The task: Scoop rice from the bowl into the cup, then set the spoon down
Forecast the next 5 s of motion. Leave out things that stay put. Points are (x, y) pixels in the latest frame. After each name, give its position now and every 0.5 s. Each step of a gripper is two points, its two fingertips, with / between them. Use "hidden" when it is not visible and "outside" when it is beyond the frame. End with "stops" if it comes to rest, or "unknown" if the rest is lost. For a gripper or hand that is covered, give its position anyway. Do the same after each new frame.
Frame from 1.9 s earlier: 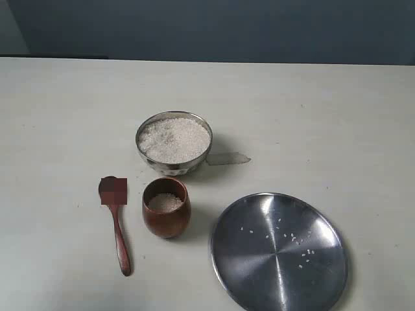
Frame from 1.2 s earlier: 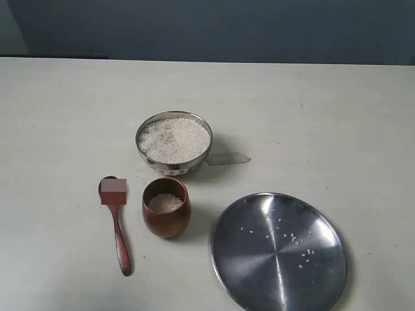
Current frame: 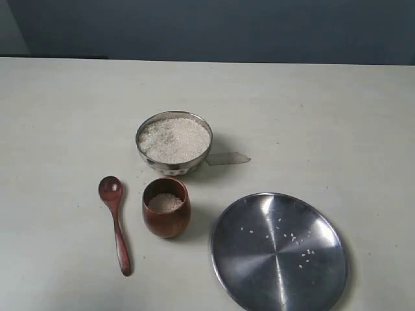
robot's left gripper: outside outside outside outside (56, 185)/(56, 185) (74, 160)/(74, 160) (72, 160)/(72, 160) (68, 183)/(68, 183) (46, 191)/(47, 191) (42, 197)/(42, 197) (42, 199)/(42, 199)
robot's right gripper: outside outside outside outside (381, 142)/(381, 142) (351, 168)/(351, 168) (296, 166)/(296, 166) (192, 144)/(192, 144) (92, 187)/(92, 187) (99, 229)/(99, 229) (105, 262)/(105, 262)

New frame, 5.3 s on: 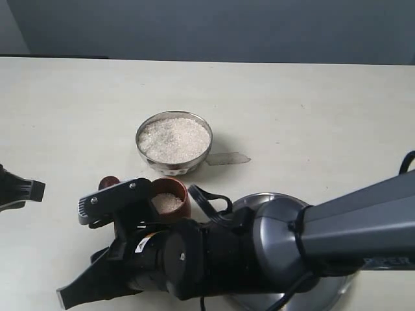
red-brown wooden spoon: (116, 222) (116, 222) (113, 220) (107, 217) (99, 220) (94, 218) (97, 219) (97, 218) (97, 218) (92, 216) (86, 213)
brown wooden cup: (167, 207) (167, 207) (167, 207) (167, 207) (167, 207) (167, 207) (167, 207) (165, 204) (162, 199) (160, 198) (159, 197)
robot's right gripper: (92, 271)/(116, 258) (102, 267)/(118, 258) (113, 268)/(128, 259) (119, 260)/(123, 258) (107, 246)/(110, 244) (106, 246)/(106, 246) (104, 260)/(133, 241) (110, 256)/(136, 235) (101, 245)/(126, 223) (102, 252)/(125, 231) (108, 255)/(118, 247)

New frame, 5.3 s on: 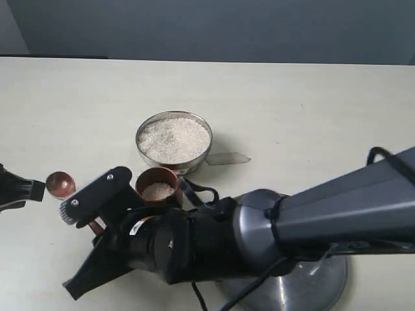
red-brown wooden spoon: (82, 211) (99, 126) (142, 81) (226, 63) (214, 73) (215, 48) (211, 47) (230, 76) (236, 58) hidden hidden
robot's left gripper: (42, 200)/(42, 200) (37, 192)/(38, 192) (33, 187)/(34, 187) (34, 183)/(34, 183) (34, 183)/(34, 183) (34, 185)/(34, 185) (34, 186)/(34, 186) stops
robot's right gripper: (97, 244)/(108, 236) (109, 165)/(121, 159) (163, 110)/(175, 104) (253, 105)/(262, 95) (230, 118)/(238, 108) (237, 80)/(248, 73) (221, 80)/(233, 74) (268, 119)/(277, 110) (256, 61)/(267, 51) outside outside

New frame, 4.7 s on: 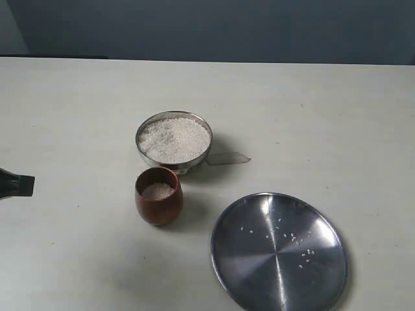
red-brown wooden spoon: hidden hidden hidden hidden hidden (227, 33) (227, 82) (223, 102) (218, 111) (203, 125) (190, 135)
robot's right gripper: outside outside outside outside (249, 5)/outside (264, 76)/(273, 65) (264, 114)/(271, 103) (262, 117)/(265, 105) (257, 115)/(257, 103) (241, 117)/(240, 105) (235, 130)/(233, 118)

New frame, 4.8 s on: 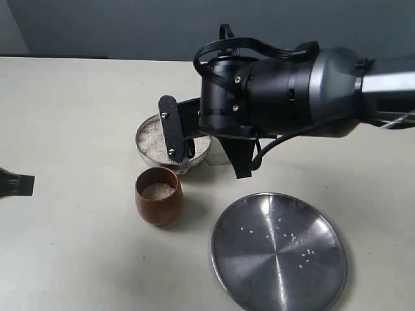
red-brown wooden spoon: (192, 134) (188, 137) (187, 138) (193, 139) (193, 137) (196, 135) (193, 130) (184, 115) (183, 131) (187, 151) (195, 175)
robot's right gripper: (236, 127)/(234, 115) (229, 145)/(228, 133) (229, 148)/(231, 136) (224, 158)/(228, 147) (225, 153)/(229, 142) (229, 156)/(234, 146) (217, 153)/(224, 144) (216, 135)/(224, 126) (216, 150)/(224, 140) (232, 164)/(238, 153) (243, 187)/(247, 175)

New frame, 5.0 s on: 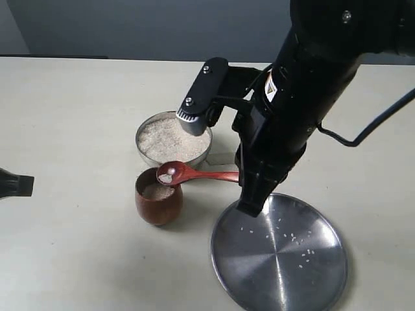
red-brown wooden spoon: (195, 175) (190, 161) (194, 170) (193, 167) (187, 169) (186, 166) (180, 119) (227, 160) (261, 224) (268, 234) (267, 235)
robot's right gripper: (243, 187)/(247, 175) (236, 173)/(240, 161) (238, 175)/(240, 162) (237, 174)/(239, 160) (229, 174)/(229, 160) (226, 170)/(226, 155) (226, 142)/(234, 130) (253, 198)/(265, 191) (287, 269)/(298, 263) (295, 280)/(305, 274) (285, 290)/(305, 278)

